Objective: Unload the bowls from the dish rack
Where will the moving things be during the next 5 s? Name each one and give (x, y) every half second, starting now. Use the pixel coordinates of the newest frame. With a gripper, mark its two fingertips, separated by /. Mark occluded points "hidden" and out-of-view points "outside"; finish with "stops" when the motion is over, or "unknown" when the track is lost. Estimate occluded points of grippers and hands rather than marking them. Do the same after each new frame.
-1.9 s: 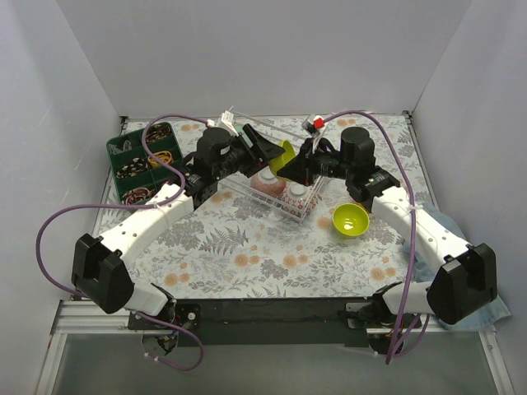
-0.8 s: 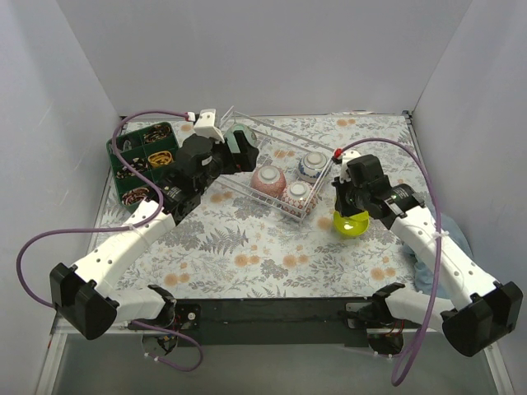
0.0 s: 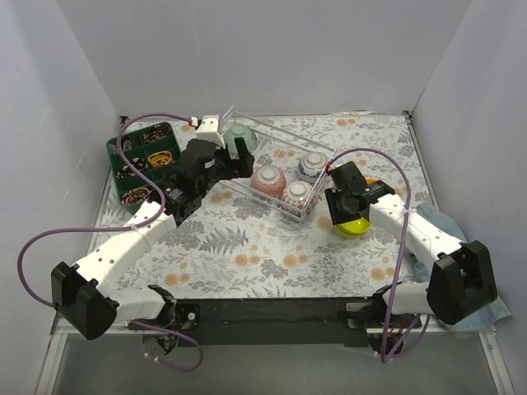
pink bowl with dark floral interior: (268, 181) (268, 181) (268, 181) (269, 178) (271, 166) hidden hidden (271, 151) stops
robot's left gripper: (223, 157)/(253, 157) (228, 161)/(257, 162) (241, 161)/(270, 164) (239, 170)/(267, 173) (230, 165)/(257, 170) (249, 153)/(273, 168) (248, 150)/(271, 164) (237, 147)/(261, 159) (243, 151)/(270, 146) (249, 156)/(265, 134) (251, 166)/(264, 143)
robot's right gripper: (334, 220)/(344, 218) (328, 211)/(355, 206) (331, 208)/(359, 202) (330, 210)/(357, 204) (330, 210)/(357, 203) (330, 211)/(357, 203) stops

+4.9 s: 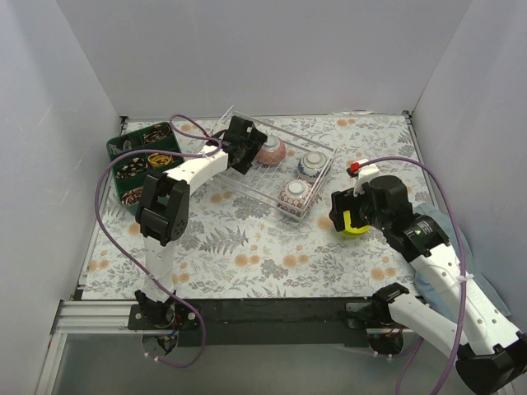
pink bowl with dark floral interior: (270, 151) (271, 151) (271, 151) (270, 151) (268, 152) (262, 153) (257, 146) (255, 145) (262, 165) (273, 194) (281, 211)
robot's left gripper: (251, 164)/(264, 141) (256, 166)/(269, 144) (259, 163)/(270, 142) (259, 162)/(268, 144) (257, 162)/(265, 145) (249, 164)/(258, 147) (241, 153)/(254, 138) (234, 142)/(254, 142) (250, 156)/(267, 175) (261, 191)/(270, 214) (274, 204)/(279, 228)
robot's right gripper: (330, 214)/(356, 204) (329, 217)/(354, 206) (328, 219)/(353, 207) (327, 220)/(352, 208) (328, 220)/(352, 208) (326, 221)/(350, 209) (324, 222)/(347, 210) (317, 216)/(340, 204) (305, 202)/(324, 187) (291, 205)/(303, 187) (284, 215)/(287, 199)

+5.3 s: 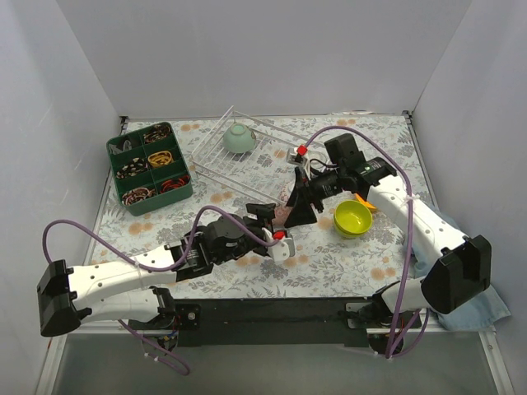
pink bowl with dark floral interior: (285, 216) (295, 226) (302, 231) (289, 241) hidden (273, 242) hidden (273, 245) stops
red and white patterned bowl: (296, 195) (296, 195) (296, 195) (296, 195) (296, 195) (296, 195) (296, 195) (296, 195) (296, 195) (303, 189) (305, 187)
robot's left gripper: (276, 206)/(280, 230) (280, 215)/(284, 239) (263, 198)/(282, 228) (220, 177)/(248, 183) (205, 180)/(231, 170) (208, 177)/(234, 167) (223, 174)/(249, 165) (258, 180)/(284, 177) (273, 189)/(295, 190) (281, 183)/(293, 184) (273, 173)/(291, 174)
robot's right gripper: (283, 225)/(283, 211) (284, 231)/(284, 231) (292, 238)/(292, 238) (280, 253)/(280, 253) (263, 252)/(263, 252) (257, 263)/(262, 250) (250, 251)/(267, 226) (292, 202)/(319, 190) (313, 207)/(341, 199) (318, 211)/(346, 204) (322, 213)/(350, 206)

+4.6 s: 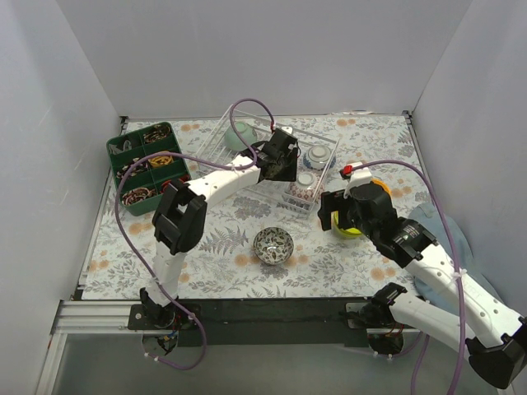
red and white patterned bowl: (305, 187) (305, 187) (304, 186) (303, 186) (301, 187) (300, 187) (297, 186) (288, 179) (287, 177) (288, 179) (295, 183)
robot's left gripper: (281, 177)/(293, 177) (271, 171)/(293, 172) (281, 172)/(308, 167) (288, 170)/(312, 171) (293, 178)/(313, 181) (299, 176)/(313, 180) (290, 174)/(303, 178) (271, 167)/(297, 171) (257, 162)/(283, 155) (263, 177)/(287, 169) (275, 184)/(299, 177)

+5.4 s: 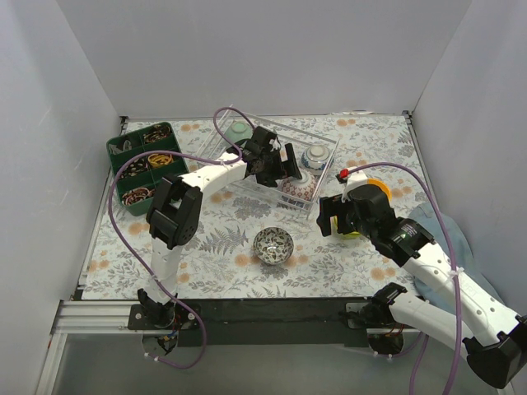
red and white patterned bowl: (299, 185) (300, 186) (301, 186) (301, 184) (297, 181) (291, 178) (285, 173) (279, 164) (285, 169) (295, 170) hidden
robot's left gripper: (278, 186)/(302, 178) (283, 190)/(306, 180) (283, 191)/(306, 179) (284, 187)/(303, 176) (280, 180)/(299, 172) (275, 176)/(293, 170) (269, 165)/(288, 166) (262, 147)/(281, 158) (268, 157)/(281, 174) (284, 158)/(292, 180) (284, 160)/(291, 183)
robot's right gripper: (318, 220)/(345, 212) (317, 221)/(344, 213) (317, 222)/(343, 214) (317, 224)/(343, 216) (317, 224)/(343, 216) (316, 224)/(342, 216) (315, 221)/(340, 212) (301, 207)/(323, 193) (306, 176)/(319, 164) (294, 156)/(301, 144) (295, 171)/(296, 160)

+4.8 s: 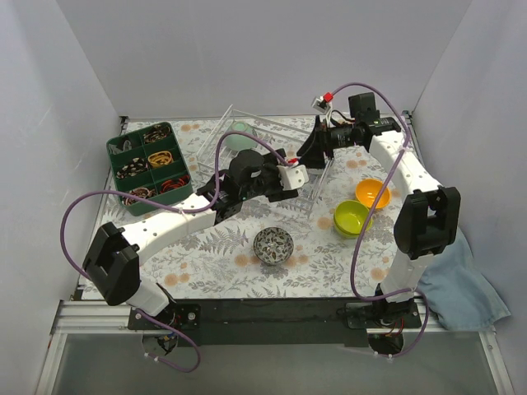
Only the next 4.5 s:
red and white patterned bowl: hidden hidden (307, 174) (301, 187) (290, 210) (280, 234) hidden hidden (275, 240) (276, 240)
robot's left gripper: (285, 161)/(292, 183) (286, 163)/(294, 186) (285, 158)/(292, 173) (241, 150)/(269, 168) (201, 171)/(228, 163) (202, 184)/(227, 174) (203, 189)/(228, 179) (205, 191)/(230, 181) (208, 192)/(233, 183) (209, 193)/(233, 184)
robot's right gripper: (295, 165)/(296, 154) (293, 178)/(292, 171) (292, 180)/(292, 179) (285, 198)/(285, 195) (261, 249)/(262, 245) (261, 247)/(263, 243) (259, 250)/(265, 239) (256, 248)/(262, 237) (258, 250)/(258, 250) (259, 254)/(259, 253)

